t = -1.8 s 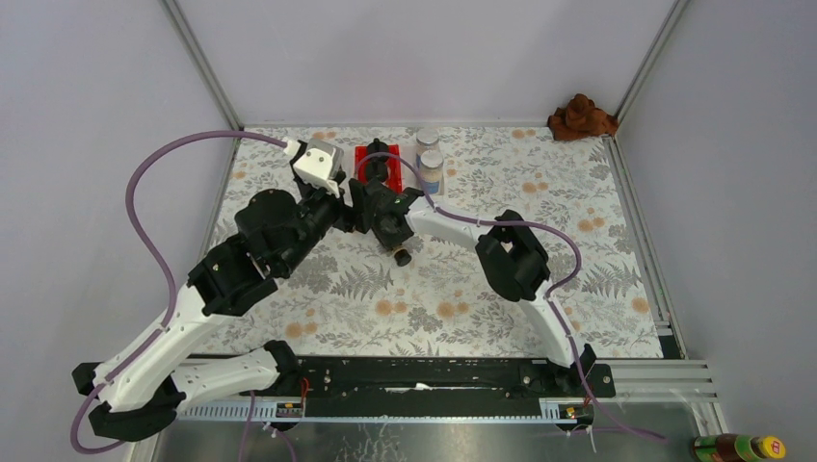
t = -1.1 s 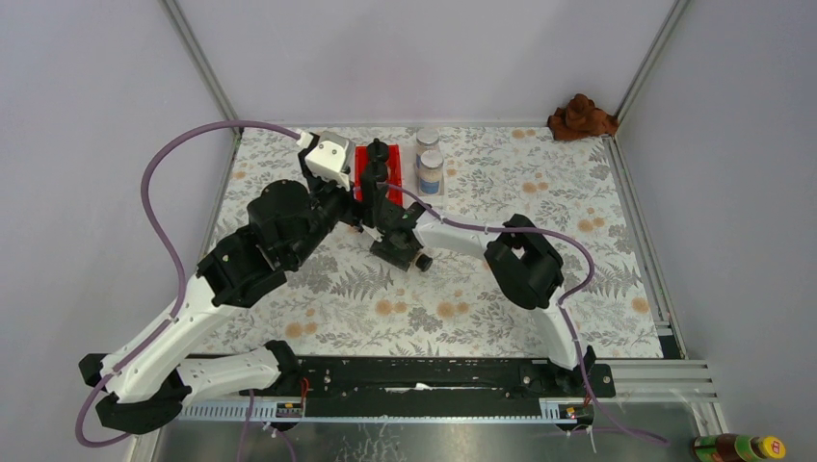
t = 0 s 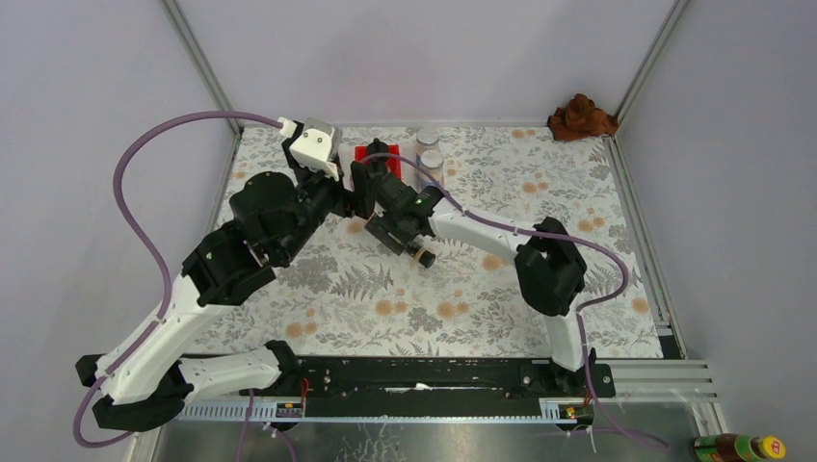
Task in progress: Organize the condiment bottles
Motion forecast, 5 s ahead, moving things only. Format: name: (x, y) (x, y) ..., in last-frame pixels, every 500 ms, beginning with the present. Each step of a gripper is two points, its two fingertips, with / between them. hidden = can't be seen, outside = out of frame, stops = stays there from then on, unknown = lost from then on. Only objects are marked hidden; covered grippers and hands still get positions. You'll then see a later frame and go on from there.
left gripper: (288, 143)/(357, 163) (356, 164)/(409, 188) (412, 204)/(445, 225) (428, 232)/(454, 257) (435, 246)/(453, 274) (440, 256)/(454, 284) (443, 259)/(455, 287) (445, 255)/(457, 283) (446, 252)/(457, 279) (446, 249)/(456, 277) (448, 244)/(460, 271)
right gripper: (365, 226)/(375, 214) (446, 204)/(473, 201) (480, 196)/(511, 202) (482, 199)/(511, 205) (484, 202)/(512, 210) stops

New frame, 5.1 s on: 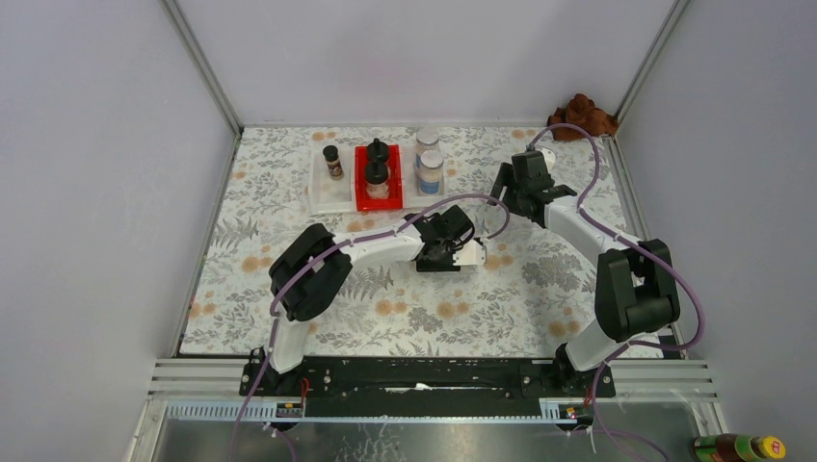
left gripper: (448, 243)/(461, 269) (452, 236)/(466, 262) (453, 232)/(467, 257) (448, 227)/(464, 249) (441, 220)/(456, 239) (438, 213)/(455, 234) (437, 207)/(456, 228) (431, 212)/(452, 233) (427, 218)/(447, 237) (422, 212)/(442, 227) (415, 202)/(437, 213)

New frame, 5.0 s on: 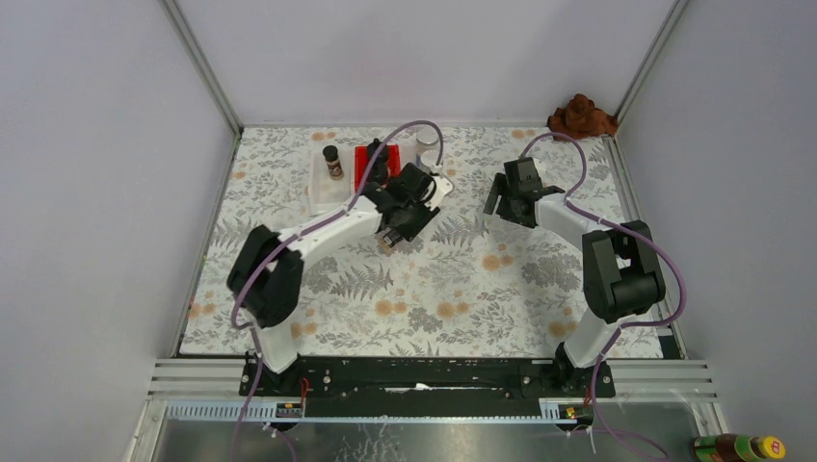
dark-labelled spice bottle: (394, 235) hidden (350, 230) hidden hidden hidden hidden hidden hidden hidden hidden
left gripper: (415, 202)/(437, 212) (368, 188)/(400, 197) (319, 196)/(357, 196) (318, 180)/(353, 179) (318, 167)/(351, 164) (316, 160)/(350, 156) (315, 155)/(347, 150) (313, 152)/(346, 147) (313, 150)/(345, 143) stops
right gripper: (486, 213)/(512, 222) (486, 211)/(512, 220) (485, 207)/(511, 216) (479, 187)/(504, 196) (472, 170)/(497, 179) (464, 159)/(490, 166) stops

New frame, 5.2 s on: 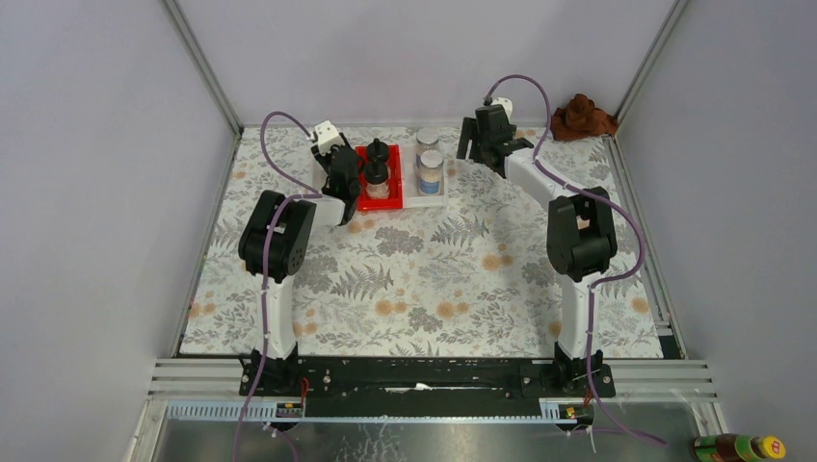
left gripper: (314, 148)/(343, 138) (314, 148)/(345, 137) (315, 148)/(346, 137) (315, 144)/(347, 134) (315, 141)/(348, 130) (318, 140)/(353, 124) (320, 140)/(359, 123) (322, 142)/(364, 124) (316, 154)/(362, 136) stops

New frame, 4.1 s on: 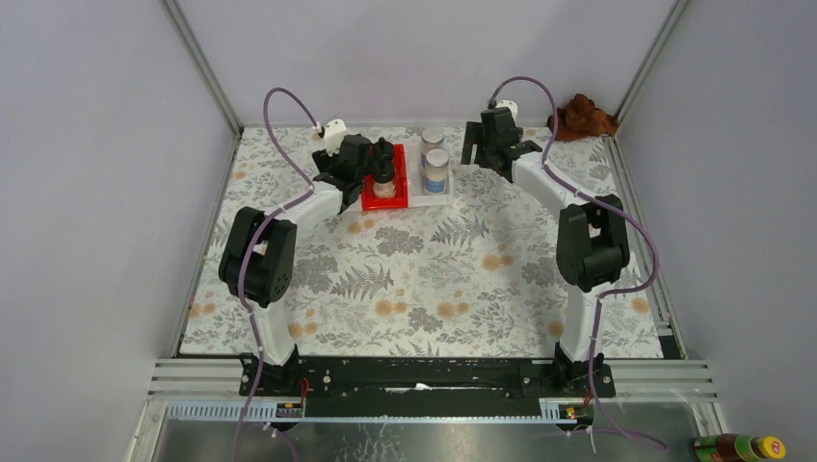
right gripper: (463, 163)/(490, 167) (463, 160)/(491, 164) (462, 156)/(492, 160) (461, 153)/(492, 157) (460, 149)/(493, 154) (459, 146)/(494, 150) (458, 142)/(494, 147) (457, 139)/(495, 143) (457, 135)/(495, 140) (456, 132)/(496, 137) (455, 128)/(497, 133)

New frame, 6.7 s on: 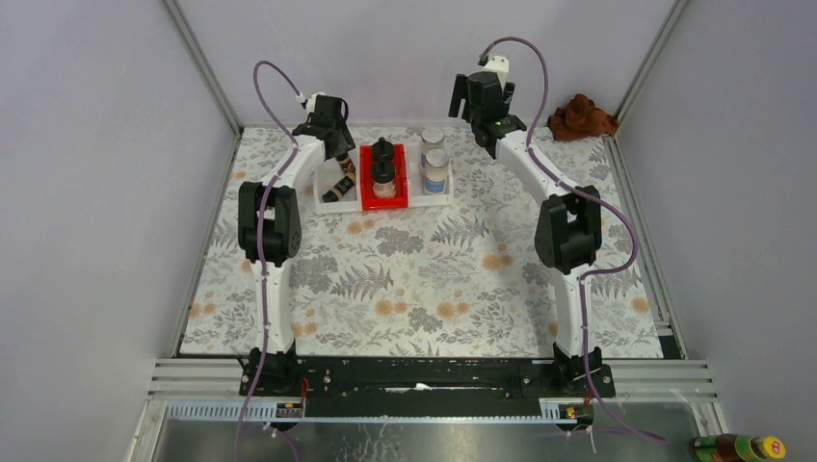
left gripper: (331, 154)/(352, 145) (333, 158)/(356, 149) (330, 149)/(356, 140) (324, 141)/(351, 135) (322, 164)/(349, 161) (322, 173)/(348, 171) (323, 177)/(347, 175) (323, 181)/(347, 180) (323, 186)/(346, 184) (324, 190)/(345, 188) (324, 193)/(345, 191)

